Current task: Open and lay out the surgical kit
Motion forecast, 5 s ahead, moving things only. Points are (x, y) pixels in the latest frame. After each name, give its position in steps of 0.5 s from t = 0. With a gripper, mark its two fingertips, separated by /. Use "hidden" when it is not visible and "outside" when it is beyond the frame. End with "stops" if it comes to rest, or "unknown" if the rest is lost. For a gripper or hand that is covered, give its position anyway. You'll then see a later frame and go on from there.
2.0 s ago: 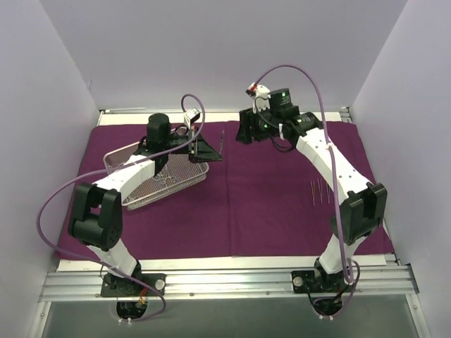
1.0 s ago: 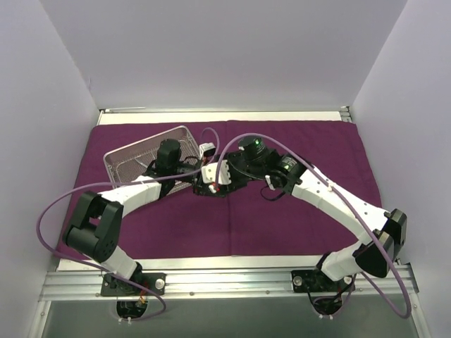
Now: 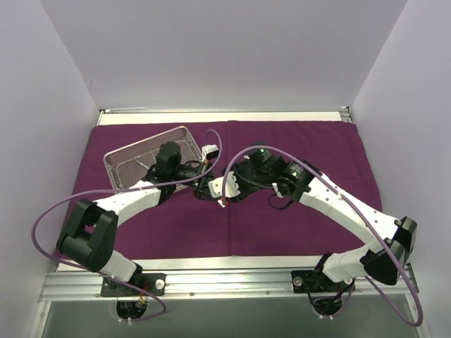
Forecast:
left gripper: (222, 199)/(222, 196) (218, 203)/(223, 198) (196, 174)/(202, 162) (163, 173)/(180, 162) (161, 173)/(179, 161) (162, 171)/(178, 158) (160, 170)/(175, 155) (158, 170)/(173, 154) (158, 170)/(172, 154) (157, 170)/(171, 155) (141, 171)/(159, 159)
right gripper: (211, 187)/(221, 200) (223, 195)/(225, 198) (243, 194)/(246, 196) (275, 178)/(278, 179) (295, 189)/(297, 189) (299, 198)/(301, 198) (300, 196)/(302, 196) (298, 198)/(301, 198) (299, 201)/(304, 201) (295, 196)/(305, 196) (269, 166)/(283, 164)

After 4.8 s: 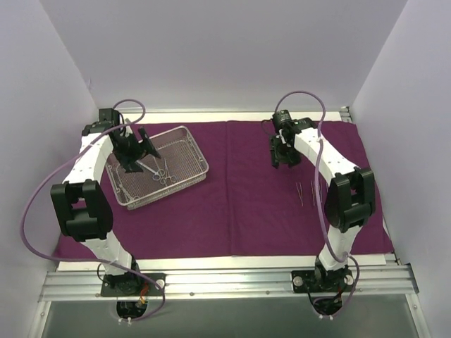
large steel scissors: (149, 169) (149, 169) (149, 169) (149, 169) (151, 168) (150, 165) (180, 152) (199, 147) (210, 140) (216, 137) (231, 147)
left gripper: (142, 171)/(160, 157) (139, 171)/(156, 163) (142, 166)/(163, 161) (141, 170)/(157, 164) (149, 168)/(153, 166) (148, 165)/(151, 164) (179, 151)/(181, 149) (199, 146)/(200, 144) (210, 139)/(210, 137) (217, 136)/(217, 134) (206, 141)/(211, 137)
right gripper: (276, 168)/(290, 167) (258, 161)/(270, 160) (261, 161)/(273, 161) (262, 165)/(273, 165) (263, 163)/(275, 162) (250, 156)/(260, 156) (215, 155)/(220, 157) (215, 148)/(219, 152) (214, 144)/(216, 148) (213, 145)/(215, 148) (224, 155)/(226, 157)

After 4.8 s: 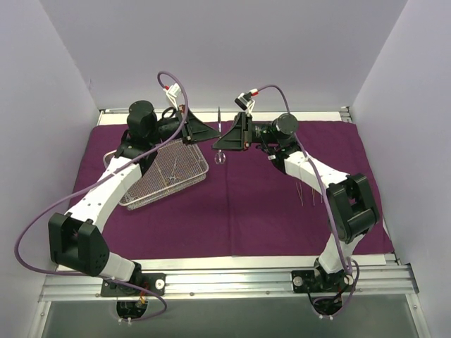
large steel scissors: (220, 137) (248, 160) (275, 182) (283, 188) stops
ring-handled steel forceps: (173, 173) (173, 173) (173, 173) (173, 173) (173, 173) (173, 173) (173, 172) (171, 165) (174, 155) (207, 151) (218, 147)
left gripper: (221, 135)/(221, 133) (186, 148)/(198, 142) (158, 160)/(180, 152) (159, 162)/(180, 156) (163, 164)/(180, 160) (166, 166)/(178, 164) (169, 166)/(175, 165) (170, 159)/(172, 159) (173, 147)/(175, 146) (205, 143)/(206, 141) (217, 138)/(217, 136)
right gripper: (212, 146)/(213, 148) (242, 168)/(244, 169) (272, 189)/(274, 190) (282, 196)/(285, 196) (284, 197)/(289, 196) (277, 180)/(290, 180) (279, 166)/(294, 166) (273, 156)/(287, 156) (254, 142)/(265, 143) (218, 147)/(222, 150) (214, 147)/(216, 150)

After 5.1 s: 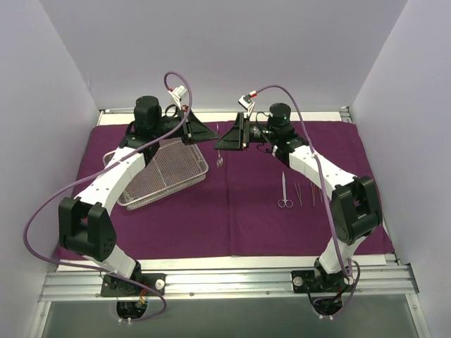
ring-handled steel forceps: (219, 146) (227, 146) (242, 160) (263, 190) (265, 194) stops
left gripper: (218, 137)/(218, 135) (191, 141)/(201, 133) (163, 153)/(182, 142) (144, 174)/(168, 164) (142, 175)/(166, 165) (137, 182)/(159, 172) (130, 189)/(151, 179) (126, 200)/(143, 194) (128, 196)/(138, 193) (131, 193)/(136, 192) (143, 188)/(147, 187)
right gripper: (214, 146)/(215, 149) (221, 146)/(223, 148) (237, 160)/(239, 161) (261, 191)/(264, 191) (264, 195)/(266, 195) (265, 174)/(273, 174) (266, 154)/(279, 155) (265, 164)/(277, 164) (267, 168)/(278, 169) (266, 170)/(278, 171) (260, 166)/(272, 168)

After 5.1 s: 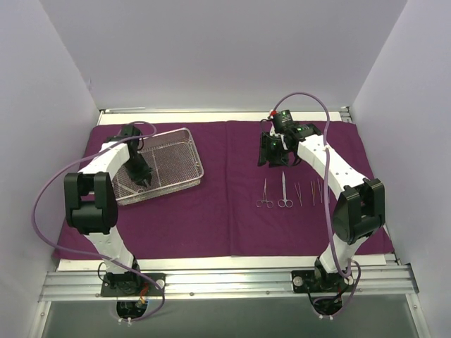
small steel scissors: (131, 189) (131, 189) (132, 186) (142, 168) (159, 172) (164, 175) (164, 175) (163, 176) (160, 176) (165, 171) (186, 159)
left gripper: (146, 187)/(150, 185) (142, 190)/(147, 188) (143, 189)/(146, 188) (146, 175)/(149, 173) (148, 169)/(159, 162) (154, 173)/(168, 164) (159, 176)/(172, 168) (160, 176)/(166, 173) (158, 176)/(161, 175) (163, 171)/(166, 169) (185, 157)/(187, 155)
right gripper: (258, 165)/(270, 167) (259, 166)/(270, 167) (260, 167)/(272, 167) (256, 160)/(268, 161) (245, 155)/(257, 156) (248, 155)/(259, 157) (254, 157)/(265, 159) (256, 158)/(267, 160) (254, 159)/(266, 161) (245, 156)/(255, 159) (226, 146)/(233, 152)

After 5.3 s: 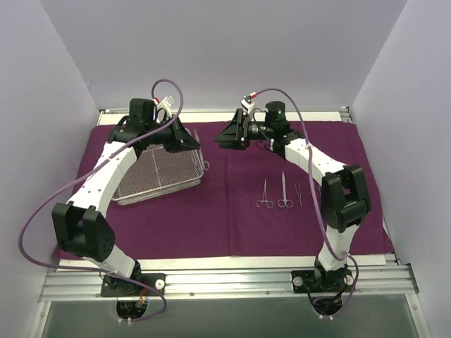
small steel scissors: (200, 151) (209, 149) (212, 147) (214, 146) (218, 145) (222, 150) (242, 169) (246, 183) (249, 193) stops
left gripper: (199, 149)/(200, 146) (208, 146)/(208, 144) (211, 144)/(211, 142) (214, 141)/(214, 139) (218, 141)/(218, 139) (203, 149)/(213, 140) (158, 162)/(180, 153) (156, 168)/(180, 164) (155, 174)/(180, 171) (157, 178)/(181, 174) (160, 182)/(182, 176)
right gripper: (214, 140)/(219, 147) (213, 139)/(214, 148) (215, 144)/(218, 148) (214, 147)/(216, 150) (214, 148)/(214, 150) (217, 154)/(218, 156) (237, 170)/(239, 172) (244, 186)/(246, 187) (248, 193)/(253, 193) (246, 183)/(258, 184) (245, 174)/(262, 176)

